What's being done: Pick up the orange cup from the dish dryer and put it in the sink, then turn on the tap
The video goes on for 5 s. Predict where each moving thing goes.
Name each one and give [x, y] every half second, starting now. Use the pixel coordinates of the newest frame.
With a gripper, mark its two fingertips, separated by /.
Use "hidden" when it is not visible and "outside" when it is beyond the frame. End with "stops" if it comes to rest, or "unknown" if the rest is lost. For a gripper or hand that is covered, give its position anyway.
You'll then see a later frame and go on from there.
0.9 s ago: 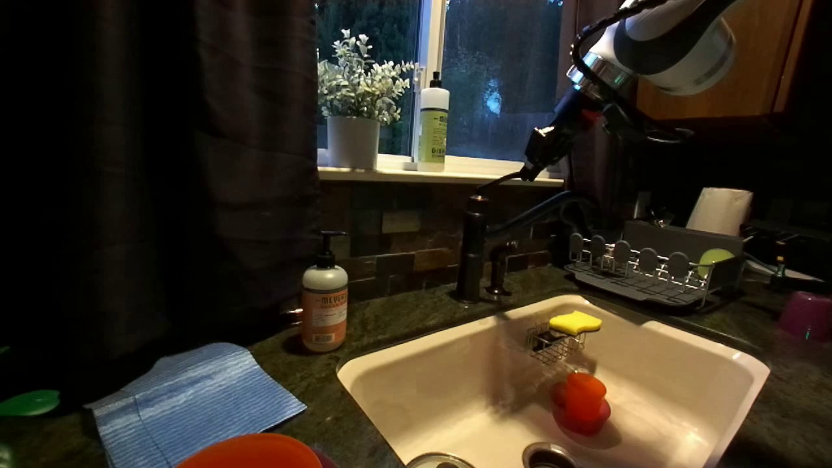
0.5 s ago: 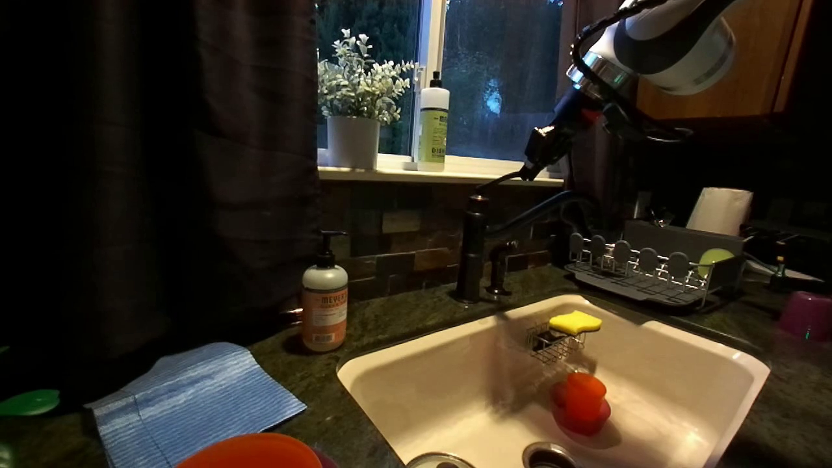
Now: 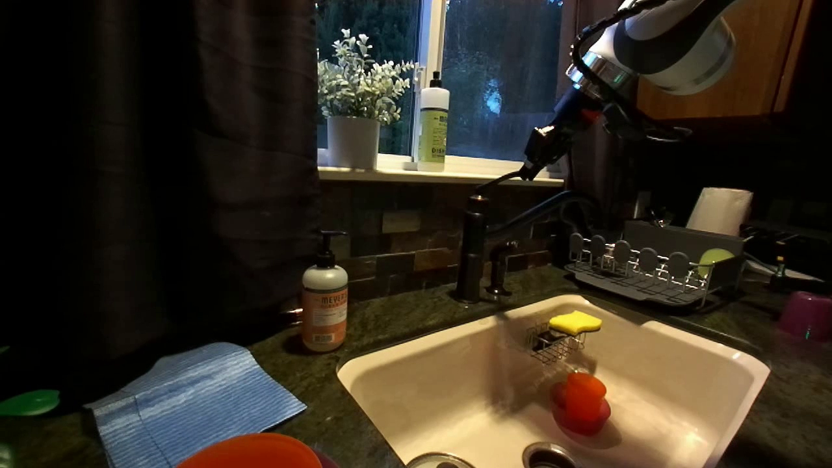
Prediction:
gripper: [527, 178]/[522, 178] [524, 175]/[519, 175] [520, 171]/[515, 171] [518, 170]/[513, 170] [518, 170]/[513, 170] [518, 170]/[513, 170] [519, 170]/[513, 171] [527, 182]/[516, 182] [556, 182]/[530, 182] [611, 181]/[582, 183] [651, 175]/[619, 174]

